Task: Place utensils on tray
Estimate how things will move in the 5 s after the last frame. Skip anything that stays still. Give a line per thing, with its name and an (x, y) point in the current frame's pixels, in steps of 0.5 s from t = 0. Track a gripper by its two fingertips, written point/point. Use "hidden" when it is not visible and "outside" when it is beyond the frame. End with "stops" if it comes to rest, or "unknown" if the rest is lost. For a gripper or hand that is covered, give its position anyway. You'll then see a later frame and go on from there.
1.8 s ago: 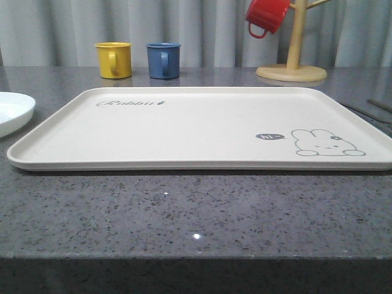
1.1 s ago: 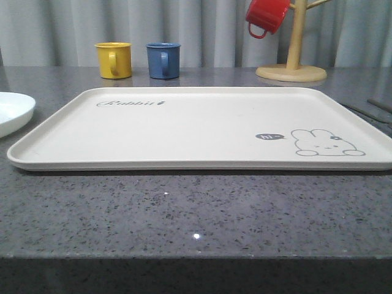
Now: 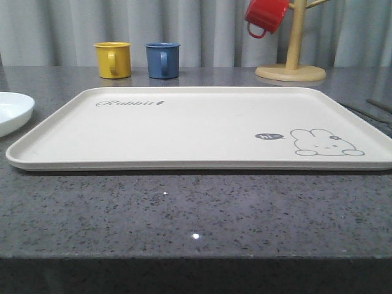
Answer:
white plate: (9, 114) (9, 114) (9, 114) (9, 114) (9, 114) (8, 113) (8, 77) (69, 52) (126, 80) (136, 118) (136, 120)
left gripper: outside outside outside outside (0, 131)/(0, 115) (0, 131)/(0, 118) (3, 91)/(0, 80) (88, 58)/(79, 48) (166, 90)/(150, 78) (178, 136)/(158, 121) (200, 85)/(177, 81)

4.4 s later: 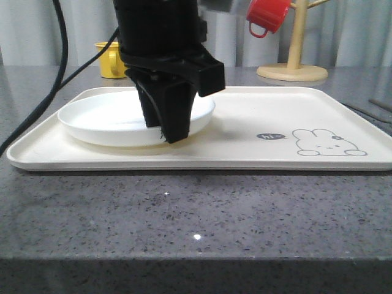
left gripper: (176, 142)/(156, 126) (198, 91)/(175, 86) outside outside outside outside outside outside outside outside outside
right gripper: outside outside outside outside outside outside outside outside outside (385, 95)/(391, 96) (373, 108)/(391, 110)

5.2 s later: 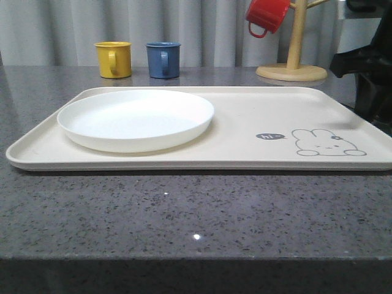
metal fork: (374, 117) (376, 89) (346, 79) (267, 98) (245, 125) stops
pair of metal chopsticks: hidden hidden (382, 107) (382, 107) (382, 107) (382, 107) (382, 107) (382, 107) (382, 107) (382, 107) (373, 90)
right gripper: (363, 121)/(390, 123) (377, 97)/(391, 98) (349, 87)/(356, 87) (255, 98)/(263, 98) (236, 123)/(244, 123) (228, 123)/(248, 123) (258, 66)/(280, 65) (378, 36)/(384, 36) outside (391, 121)/(391, 123) (378, 101)/(382, 102)

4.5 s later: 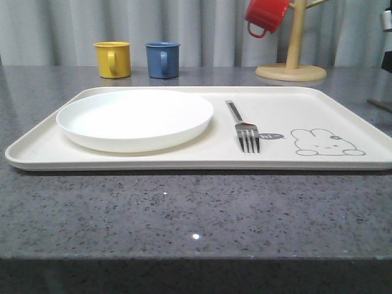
pair of metal chopsticks: (382, 107) (372, 89) (362, 71) (328, 88) (288, 125) stops
right gripper: (391, 121)/(391, 123) (377, 99)/(382, 100) (361, 77)/(371, 78) (323, 91)/(336, 92) (282, 129)/(295, 130) (280, 110)/(299, 111) (282, 64)/(315, 64) outside outside outside outside

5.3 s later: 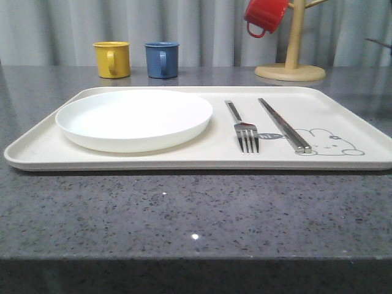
metal spoon: (385, 45) (342, 100) (334, 130) stops
right gripper: outside (322, 93)/(331, 94) (317, 124)/(325, 123) (300, 124)/(335, 123) (352, 27)/(390, 27) outside outside outside outside outside outside

